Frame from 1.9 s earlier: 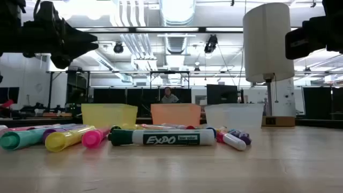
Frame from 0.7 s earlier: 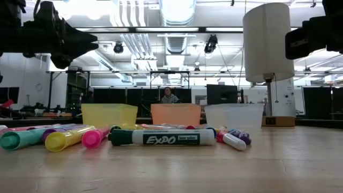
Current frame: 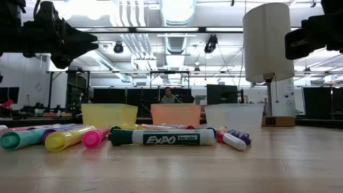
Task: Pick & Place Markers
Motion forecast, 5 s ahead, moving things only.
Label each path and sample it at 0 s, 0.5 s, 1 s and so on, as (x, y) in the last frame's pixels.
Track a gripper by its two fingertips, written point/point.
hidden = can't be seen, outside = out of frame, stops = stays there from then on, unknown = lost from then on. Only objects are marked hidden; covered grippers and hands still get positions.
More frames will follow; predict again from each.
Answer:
marker with light blue cap: (236, 133) (236, 133) (236, 133) (236, 133) (236, 133) (236, 133) (236, 133) (236, 133) (234, 132) (232, 132) (222, 112)
robot's left gripper: (97, 49)/(97, 43) (97, 49)/(97, 43) (97, 44)/(96, 36) (99, 52)/(98, 43) (99, 36)/(97, 26) (100, 35)/(98, 26) (100, 37)/(98, 28) (99, 29)/(97, 19) outside outside outside
robot's right gripper: (309, 21)/(304, 23) (310, 19)/(307, 23) (306, 27)/(302, 29) (286, 34)/(282, 36) (250, 77)/(245, 78) (252, 124)/(239, 121) (246, 125)/(236, 122) (243, 130)/(233, 127) (243, 131)/(233, 129) (240, 138)/(237, 137) (228, 112)/(227, 112)

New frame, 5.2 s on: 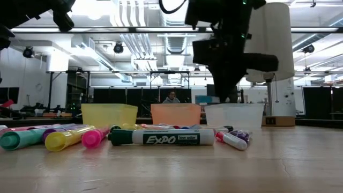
marker with light blue cap: (215, 100) (218, 79) (222, 92) (226, 104) (229, 116) (231, 123) stops
robot's right gripper: (220, 99)/(219, 99) (224, 80)/(224, 80) (222, 83)/(223, 83) (231, 104)/(231, 103) (236, 113)/(236, 113) (236, 117)/(237, 116) (236, 116)/(237, 115) (231, 105)/(231, 104) (223, 98)/(222, 97) (224, 93)/(221, 93) (227, 83)/(221, 84)

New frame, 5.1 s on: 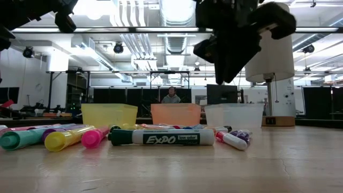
white marker with purple cap: (241, 135) (241, 135) (241, 135) (241, 135) (241, 135) (240, 135) (242, 135) (243, 134) (233, 122) (218, 99) (220, 96)
marker with rounded purple cap: (244, 137) (244, 137) (244, 137) (244, 137) (246, 135) (259, 138) stops
robot's right gripper: (228, 81)/(221, 82) (245, 94)/(230, 95) (252, 115)/(239, 115) (249, 126)/(237, 124) (251, 132)/(241, 131) (246, 132)/(238, 131) (248, 134)/(240, 132) (255, 138)/(249, 137) (246, 123)/(244, 123) (224, 99)/(224, 99) (224, 90)/(224, 90)

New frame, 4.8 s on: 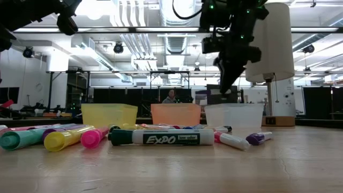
white marker with purple cap: (214, 92) (229, 102) (236, 109) (239, 112) (240, 119) (240, 124) stops
robot's right gripper: (222, 92)/(222, 92) (237, 101)/(237, 101) (240, 108)/(240, 108) (241, 112)/(241, 111) (241, 112)/(241, 111) (239, 112)/(240, 110) (234, 106)/(235, 105) (222, 93)/(221, 93) (228, 83)/(221, 83) (249, 91)/(237, 92) (270, 131)/(256, 130)

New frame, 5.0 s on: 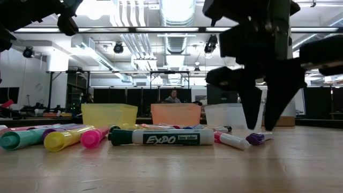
marker with rounded purple cap: (259, 138) (258, 138) (252, 129) (229, 91) (217, 75) (218, 82) (223, 93) (223, 103) (226, 116) (227, 124) (227, 124)
robot's right gripper: (270, 131)/(256, 130) (272, 145)/(264, 144) (261, 128)/(258, 128) (236, 84)/(234, 84) (221, 74)/(220, 74) (223, 86)/(223, 86) (226, 94)/(226, 94) (225, 106)/(225, 106) (232, 115)/(234, 115) (228, 111)/(232, 110) (221, 97)/(224, 98)

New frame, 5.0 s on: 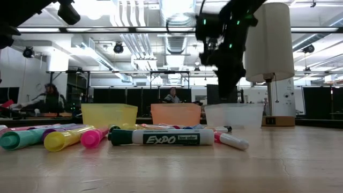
white marker with pink-red cap: (231, 140) (231, 140) (231, 140) (231, 140) (231, 140) (231, 140) (232, 140) (233, 140) (234, 140) (235, 139) (234, 97)
robot's right gripper: (221, 97)/(224, 98) (195, 69)/(200, 74) (175, 62)/(179, 70) (190, 70)/(191, 77) (219, 93)/(226, 100) (212, 98)/(221, 105) (222, 111)/(230, 112) (224, 123)/(232, 123) (229, 139)/(238, 138) (241, 146)/(242, 146) (241, 98)/(242, 98)

